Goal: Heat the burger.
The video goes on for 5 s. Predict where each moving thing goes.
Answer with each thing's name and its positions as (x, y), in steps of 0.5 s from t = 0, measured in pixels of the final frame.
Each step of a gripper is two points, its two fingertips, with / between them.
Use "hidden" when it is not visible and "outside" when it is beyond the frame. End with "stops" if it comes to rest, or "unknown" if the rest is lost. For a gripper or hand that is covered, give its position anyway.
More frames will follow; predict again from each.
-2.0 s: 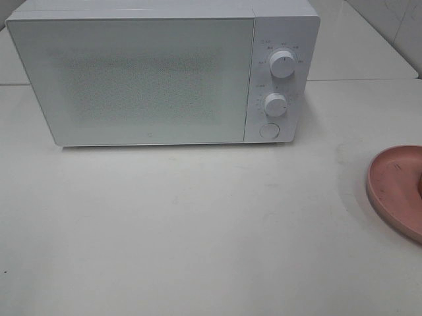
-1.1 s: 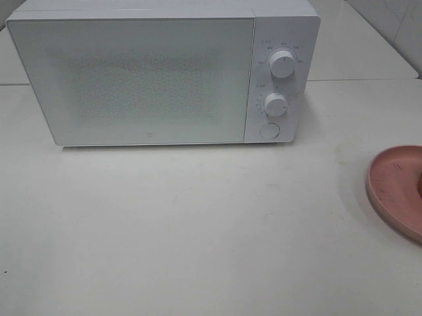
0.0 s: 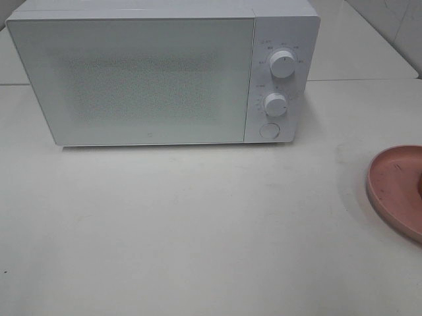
black robot gripper: outside outside outside (382, 53)/(386, 51) (356, 70)/(360, 68) (320, 95)/(324, 94) (291, 129)/(295, 129) (284, 146)/(288, 146) (286, 149)/(289, 149) (292, 149)/(294, 151) (297, 154)/(297, 157)

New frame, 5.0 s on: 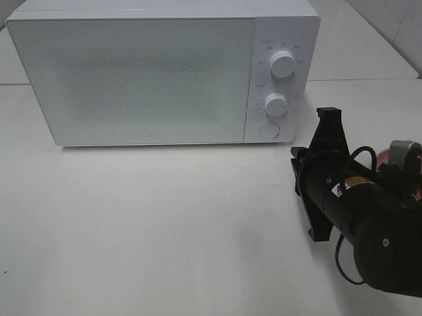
white microwave door: (138, 82) (138, 82) (138, 82) (138, 82) (138, 82) (138, 82) (138, 82) (138, 82) (135, 86) (117, 106) (100, 127)
black robot gripper: (297, 154)/(297, 157) (289, 149)/(289, 153) (278, 140)/(278, 143) (272, 134)/(272, 137) (270, 130)/(270, 134) (268, 130)/(268, 133) stops

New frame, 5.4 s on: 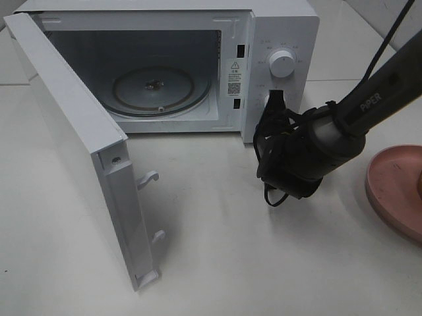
black robot gripper: (266, 128)/(266, 131) (267, 128)/(267, 131) (270, 127)/(270, 130) (274, 130)/(274, 133) (262, 144)/(264, 147) (290, 167)/(294, 169) (319, 190)/(324, 190) (375, 176)/(380, 176) (385, 182)/(393, 180) (370, 190)/(410, 174) (359, 205)/(419, 183)

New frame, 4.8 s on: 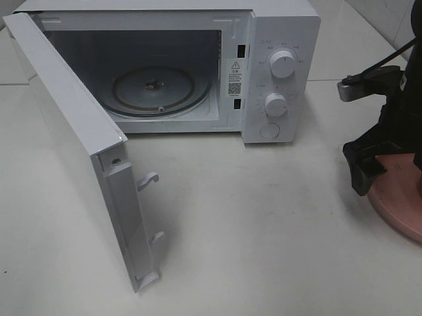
pink plate: (412, 194) (412, 194) (412, 194) (412, 194) (413, 194) (417, 192) (419, 188) (421, 176) hidden hidden (403, 181)
black robot gripper: (361, 195)/(421, 170) (356, 221)/(417, 202) (365, 221)/(407, 207) (374, 220)/(396, 211) (378, 219)/(386, 213) (390, 213)/(396, 208) (397, 211)/(402, 206) (400, 203)/(405, 198) (411, 217)/(415, 211) (406, 229)/(409, 222) (392, 233)/(394, 225)

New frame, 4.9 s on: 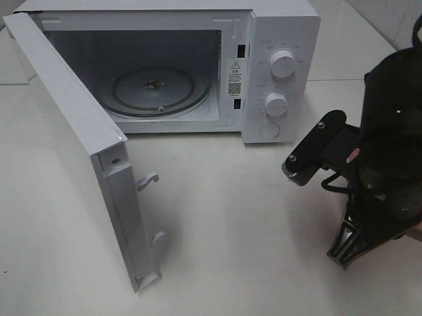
pink plate: (409, 184) (379, 165) (349, 146) (316, 136) (279, 137) (250, 143) (233, 143) (223, 142) (214, 142) (209, 143) (201, 145)
burger: hidden hidden hidden (320, 107) (275, 103) (239, 105) (218, 105) (208, 105) (200, 107) (195, 109) (187, 114)
black robot gripper: (396, 237)/(398, 229) (376, 216)/(377, 208) (356, 194)/(356, 187) (332, 180)/(332, 172) (305, 177)/(305, 169) (283, 178)/(283, 170) (269, 174)/(269, 166) (264, 168)/(264, 161) (262, 165)/(262, 158) (261, 166)/(261, 158) (249, 165)/(249, 159)

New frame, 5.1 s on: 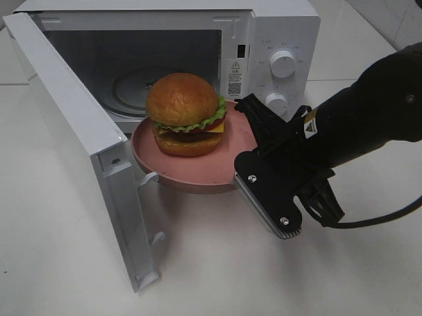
pink plate: (199, 145) (183, 127) (168, 119) (159, 111) (153, 102) (149, 93) (144, 84) (144, 82) (144, 80) (144, 83) (144, 84)
burger: (185, 115) (171, 97) (160, 90) (152, 84) (147, 76) (144, 68) (141, 61) (141, 59) (140, 58) (140, 60) (140, 61)
black robot gripper: (247, 165)/(247, 159) (222, 145)/(222, 139) (203, 134)/(203, 128) (189, 125)/(189, 119) (178, 116)/(178, 110) (169, 107)/(169, 101) (160, 98)/(160, 93) (156, 96)/(156, 91) (153, 95)/(153, 88) (154, 102)/(154, 84) (163, 107)/(162, 83)

